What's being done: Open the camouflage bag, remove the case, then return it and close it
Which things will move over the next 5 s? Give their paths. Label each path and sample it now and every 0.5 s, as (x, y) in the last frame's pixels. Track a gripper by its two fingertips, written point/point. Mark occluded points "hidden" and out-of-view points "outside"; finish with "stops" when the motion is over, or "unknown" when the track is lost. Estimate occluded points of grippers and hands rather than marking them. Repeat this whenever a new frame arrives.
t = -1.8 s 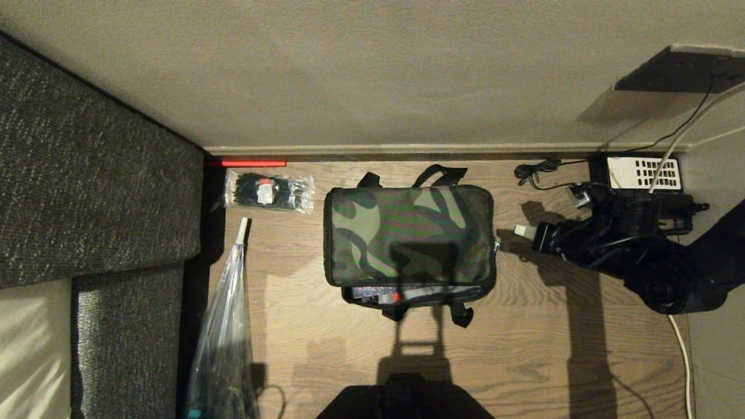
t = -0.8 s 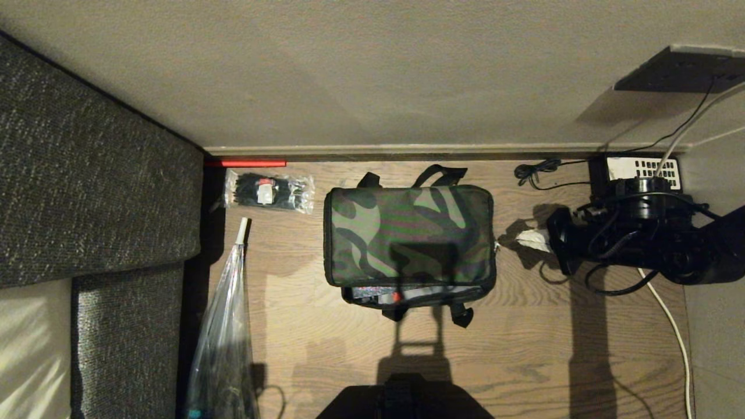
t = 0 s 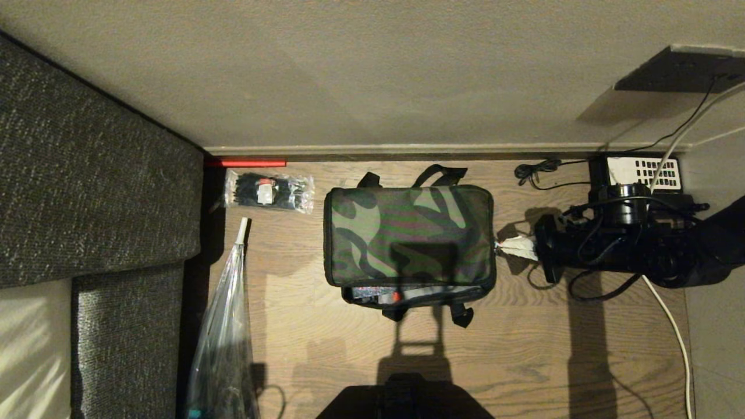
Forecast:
robot's right gripper: (503, 243)/(503, 244) (496, 235)/(505, 261) (491, 235)/(504, 274) (485, 228)/(498, 271) (484, 230)/(494, 260) (489, 246)/(489, 247) (494, 242)/(495, 243) (513, 219)/(513, 220) (518, 193)/(518, 194) (519, 186)/(519, 187) (521, 167)/(521, 168)

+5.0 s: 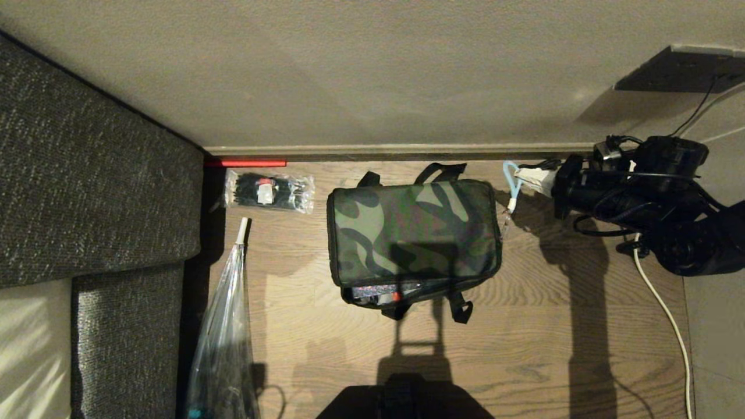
robot's right gripper: (521, 167)/(521, 168) (515, 159)/(515, 160) (508, 148)/(508, 149) (506, 143)/(506, 143) (504, 137)/(504, 137) (504, 130)/(504, 131) (502, 131)/(502, 132) (502, 132)/(502, 133) (500, 129)/(500, 129) (497, 119)/(497, 119) (497, 115)/(496, 116)

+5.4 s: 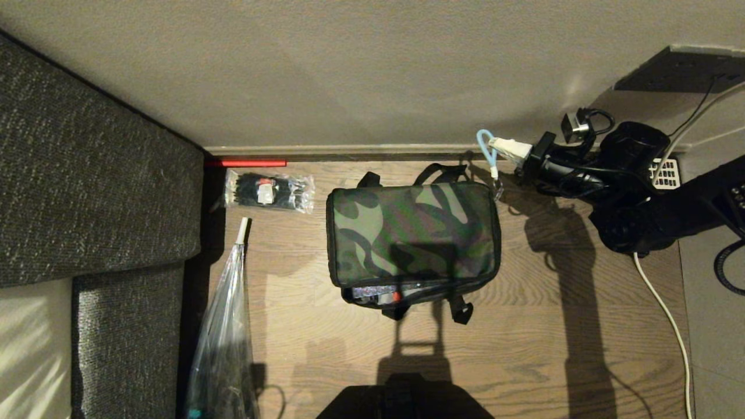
robot's right gripper: (494, 133)/(494, 133) (493, 141)/(493, 149) (504, 148)/(504, 168) (513, 178)/(517, 206) (514, 234)/(540, 263) (508, 226)/(535, 253) (501, 201)/(520, 236) (491, 204)/(510, 235) (483, 201)/(502, 230) (479, 208)/(499, 237) (465, 216)/(486, 245)

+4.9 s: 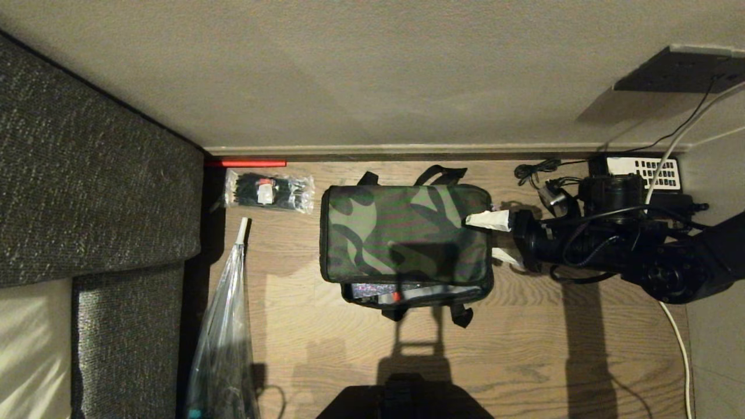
camouflage bag: (409, 243) (408, 242) (408, 240) (413, 235) (416, 229) (415, 205) stops
robot's right gripper: (467, 216)/(487, 245) (462, 201)/(480, 236) (467, 168)/(475, 218) (492, 108)/(484, 168) (518, 80)/(501, 142) (526, 67)/(506, 130) (530, 87)/(513, 146) (538, 133)/(531, 152) (581, 227)/(581, 228) (701, 394)/(701, 393) outside

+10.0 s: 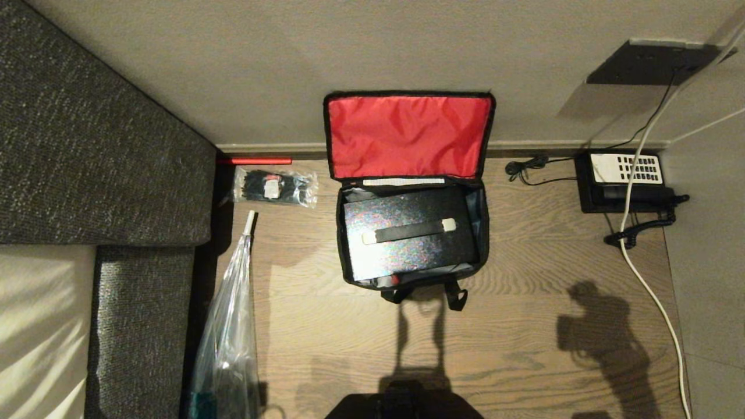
robot's right gripper: outside (540, 224)/(541, 224) (451, 286)/(472, 259) (431, 302)/(456, 255) (422, 280)/(441, 233) (415, 253)/(436, 212) (411, 242)/(428, 201) (404, 234)/(416, 194) (429, 217)/(436, 178) (423, 220)/(435, 183) (415, 228)/(426, 192)

